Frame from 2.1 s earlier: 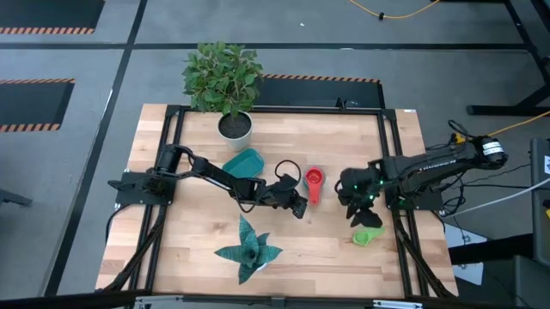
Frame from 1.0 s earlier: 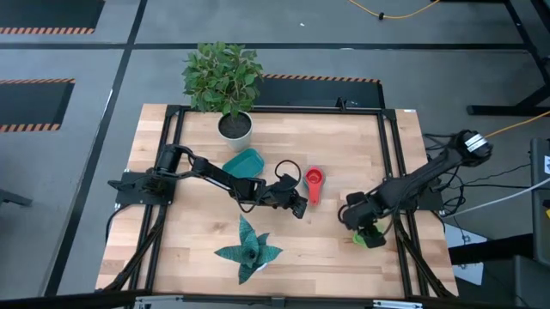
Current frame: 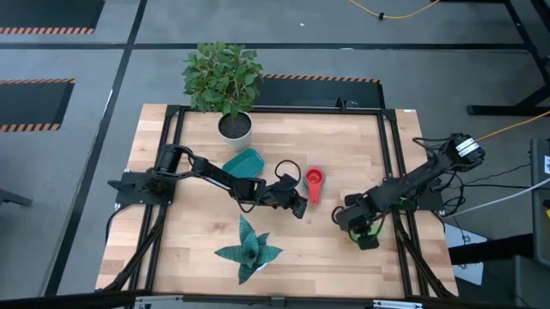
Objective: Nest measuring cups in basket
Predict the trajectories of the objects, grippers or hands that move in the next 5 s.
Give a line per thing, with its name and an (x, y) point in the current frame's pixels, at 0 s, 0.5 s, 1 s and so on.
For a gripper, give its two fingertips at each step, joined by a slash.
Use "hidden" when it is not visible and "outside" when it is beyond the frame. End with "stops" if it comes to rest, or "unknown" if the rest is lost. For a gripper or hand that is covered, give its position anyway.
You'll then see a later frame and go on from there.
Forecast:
green measuring cup: (363, 232) (346, 219) (331, 199) (323, 176) stops
robot's right gripper: (355, 231)/(355, 230) (334, 215)/(334, 214) (327, 189)/(327, 188) (320, 164)/(321, 163) (322, 168)/(322, 168) (321, 170)/(322, 170) (321, 170)/(322, 170) (320, 171)/(322, 170) (320, 173)/(322, 172) (341, 161)/(343, 158) (352, 162)/(355, 159)

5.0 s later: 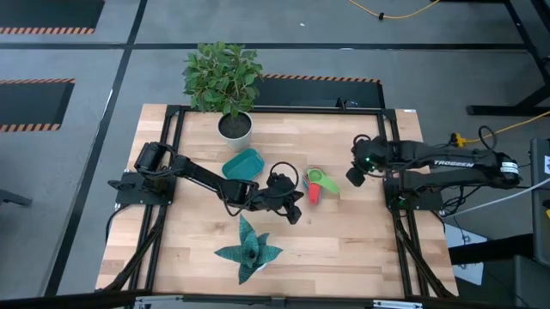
robot's left gripper: (304, 194)/(304, 194) (303, 186)/(303, 186) (302, 177)/(303, 177) (302, 184)/(302, 184) (301, 194)/(301, 194) stops
robot's right gripper: (352, 162)/(355, 159) (345, 174)/(347, 172) (344, 184)/(346, 181) (340, 189)/(342, 187) (338, 194)/(339, 191) (340, 192)/(342, 189) (335, 181)/(336, 178) (329, 192)/(331, 189) (330, 198)/(331, 195) (337, 189)/(339, 185) (335, 187)/(337, 184)

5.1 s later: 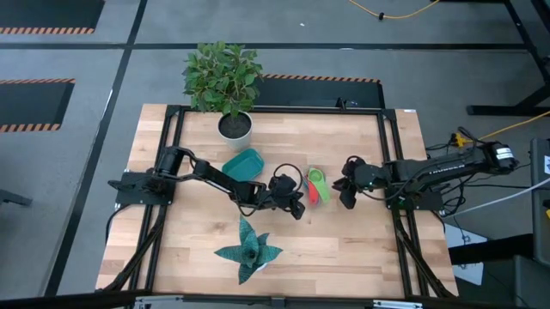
robot's left gripper: (304, 194)/(304, 194) (304, 193)/(304, 193) (305, 192)/(306, 192) (305, 193)/(306, 193) (302, 195)/(307, 200) (301, 199)/(306, 205) (301, 210)/(306, 215) (304, 206)/(309, 212) (305, 206)/(310, 211) (306, 203)/(310, 209) (307, 200)/(311, 204)
robot's right gripper: (333, 187)/(335, 184) (328, 190)/(330, 186) (320, 194)/(321, 191) (324, 193)/(325, 190) (330, 182)/(330, 179) stops

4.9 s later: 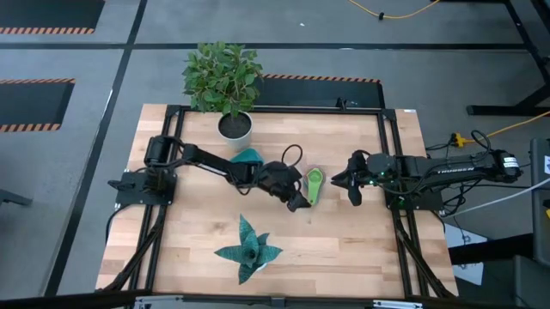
robot's left gripper: (307, 202)/(311, 206) (302, 193)/(307, 197) (309, 194)/(314, 197) stops
robot's right gripper: (332, 182)/(332, 179) (332, 183)/(332, 179) (333, 184)/(334, 180) (330, 186)/(331, 183) (326, 186)/(327, 183) (321, 189)/(322, 186) (313, 191)/(314, 188) stops

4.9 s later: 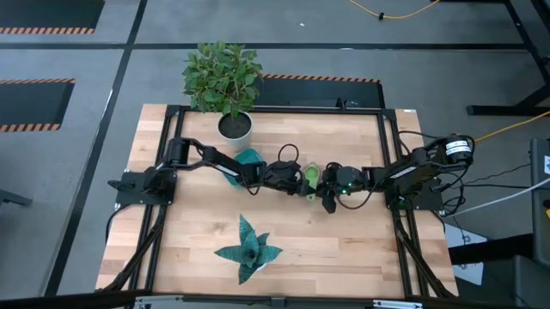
green measuring cup: (312, 180) (311, 180) (311, 179) (312, 179) (312, 176) (312, 174) (313, 171) (273, 157) (243, 180) (241, 179) (239, 179)
red measuring cup: (312, 180) (311, 180) (311, 179) (311, 179) (311, 176) (311, 173) (310, 170) (272, 156) (241, 179) (238, 177) (236, 177)
gray measuring cup: (311, 179) (311, 179) (311, 178) (311, 177) (310, 174) (309, 171) (308, 168) (270, 155) (240, 177) (237, 176) (235, 175)
robot's left gripper: (311, 191)/(316, 192) (311, 191)/(317, 192) (311, 189)/(317, 190) (312, 190)/(317, 190) (313, 191)/(315, 191) (314, 188)/(317, 188) (316, 182)/(318, 183) (282, 168)/(284, 168) (251, 190)/(252, 190) (247, 188)/(248, 188) (245, 188)/(247, 188)
robot's right gripper: (311, 193)/(312, 190) (310, 193)/(311, 190) (310, 191)/(311, 188) (310, 192)/(311, 189) (309, 192)/(310, 189) (310, 196)/(310, 193) (314, 194)/(314, 191) (321, 186)/(321, 182) stops

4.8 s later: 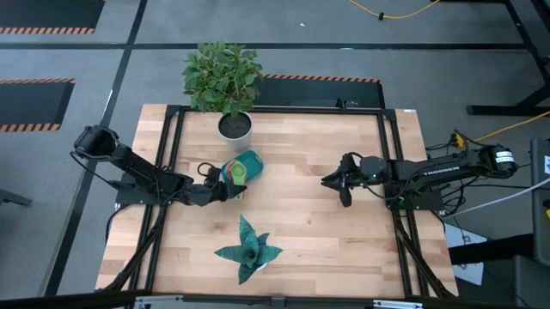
green measuring cup: (239, 179) (239, 179) (231, 173) (228, 171) (231, 174) (232, 177) stops
red measuring cup: (236, 177) (236, 178) (228, 172) (226, 171) (228, 174) (229, 177) stops
gray measuring cup: (235, 175) (235, 176) (227, 172) (224, 171) (226, 174) (227, 176) stops
robot's left gripper: (245, 188)/(247, 188) (245, 189)/(247, 189) (240, 183)/(241, 183) (235, 182)/(235, 181) (235, 185)/(236, 183) (238, 189)/(239, 187) stops

